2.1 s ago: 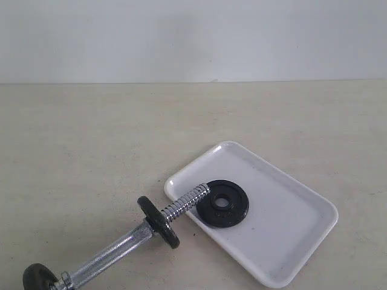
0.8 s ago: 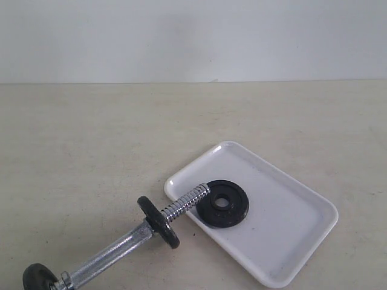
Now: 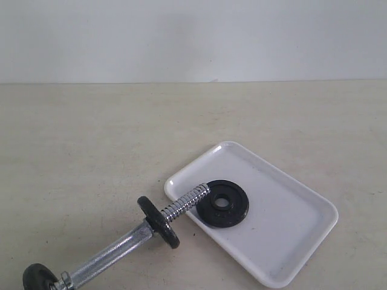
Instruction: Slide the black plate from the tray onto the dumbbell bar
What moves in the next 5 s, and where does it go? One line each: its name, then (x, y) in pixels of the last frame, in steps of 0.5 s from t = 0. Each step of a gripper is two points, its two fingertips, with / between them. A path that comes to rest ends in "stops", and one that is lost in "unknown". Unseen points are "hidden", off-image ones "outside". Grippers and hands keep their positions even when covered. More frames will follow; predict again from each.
robot's left gripper: outside outside outside outside outside outside outside outside (6, 179)/(8, 180) (61, 217)/(68, 229) (70, 208)/(91, 238)

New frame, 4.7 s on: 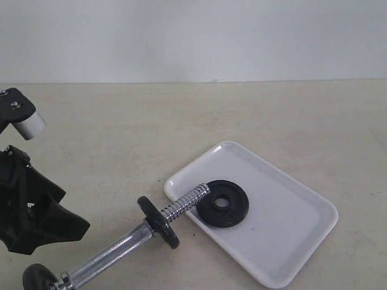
chrome dumbbell bar with plates: (110, 251) (110, 251) (110, 251) (110, 251) (110, 251) (110, 251) (110, 251) (110, 245) (112, 240) (114, 239) (112, 244)
robot's left gripper: (63, 201)/(83, 234) (78, 217)/(99, 244) (110, 247)/(129, 272) (135, 226)/(154, 257) (131, 225)/(146, 259) (129, 240)/(143, 271) (130, 240)/(144, 265) (135, 240)/(144, 255) (138, 245)/(146, 257) (138, 244)/(146, 256) (136, 242)/(143, 254)

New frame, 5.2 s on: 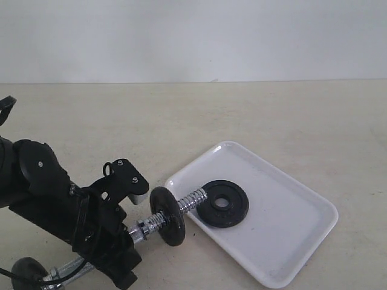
chrome dumbbell bar with plates: (110, 248) (115, 236) (118, 225) (115, 218) (106, 213) (103, 213) (103, 213) (103, 213) (102, 212) (102, 212) (82, 210)
robot's left gripper: (133, 250)/(140, 262) (144, 237)/(152, 249) (148, 212)/(156, 224) (147, 204)/(154, 217) (130, 201)/(137, 215) (128, 202)/(135, 216) (128, 202)/(135, 216) (128, 202)/(135, 216) (128, 201)/(135, 215) (127, 200)/(135, 215) (100, 194)/(108, 207)
robot's right gripper: outside outside outside outside (377, 174)/(378, 173) (346, 137)/(346, 136) (341, 174)/(341, 173) (336, 183)/(337, 183) (383, 193)/(383, 193) (323, 221)/(323, 221) (267, 197)/(267, 197)

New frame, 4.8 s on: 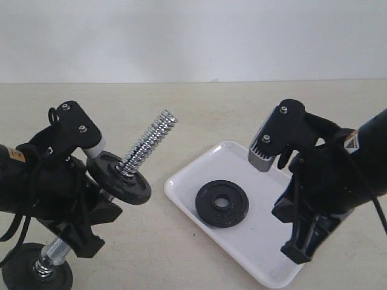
chrome dumbbell bar with plates: (87, 211) (75, 208) stops
black weight plate: (222, 204) (222, 204) (222, 204) (222, 204) (222, 204) (222, 204) (221, 203) (216, 199) (211, 195) (210, 190) (224, 201)
robot's left gripper: (113, 199)/(121, 212) (99, 195)/(108, 207) stops
robot's right gripper: (279, 215)/(279, 215) (261, 182)/(261, 182) (230, 186)/(284, 156) (222, 216)/(270, 185) (209, 205)/(256, 178) (211, 202)/(251, 183) (207, 225)/(249, 205) (199, 213)/(240, 194) (190, 213)/(228, 190) (196, 211)/(232, 184) (198, 212)/(235, 186)

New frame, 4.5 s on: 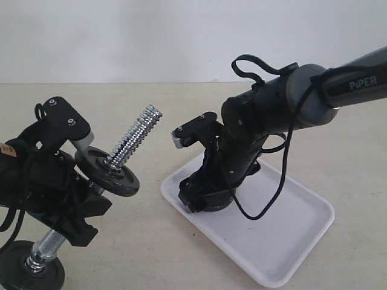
black weight plate: (210, 190) (225, 202) (240, 215) (249, 222) (241, 215) (245, 204) (248, 182) (249, 162) (244, 176) (241, 209) (243, 209)
robot's right gripper: (196, 210)/(232, 184) (199, 214)/(236, 187) (237, 253)/(275, 220) (233, 245)/(270, 213) (227, 239)/(263, 210) (223, 219)/(261, 191) (226, 203)/(267, 174) (229, 183)/(273, 154) (226, 181)/(271, 152) (228, 212)/(251, 195) (242, 211)/(243, 211)

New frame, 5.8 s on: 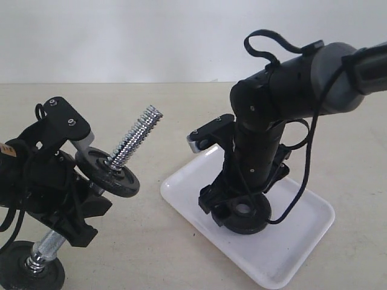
black weight plate: (243, 210) (243, 210) (243, 210) (243, 210) (242, 211) (240, 213) (239, 214) (242, 210) (251, 201) (256, 165) (242, 138)
robot's left gripper: (101, 193)/(110, 205) (101, 193)/(110, 205) (101, 194)/(110, 206) (101, 197)/(110, 209) (101, 197)/(110, 209) (101, 197)/(110, 209) (101, 197)/(110, 209) (101, 197)/(110, 209) (101, 197)/(110, 209) (101, 197)/(110, 209) (102, 199)/(109, 214)
robot's right gripper: (219, 219)/(258, 190) (221, 226)/(265, 195) (220, 224)/(264, 192) (220, 234)/(265, 204) (220, 237)/(265, 207) (223, 237)/(263, 212) (222, 236)/(262, 211) (221, 233)/(261, 208) (229, 220)/(270, 192) (228, 184)/(273, 156) (205, 148)/(257, 124)

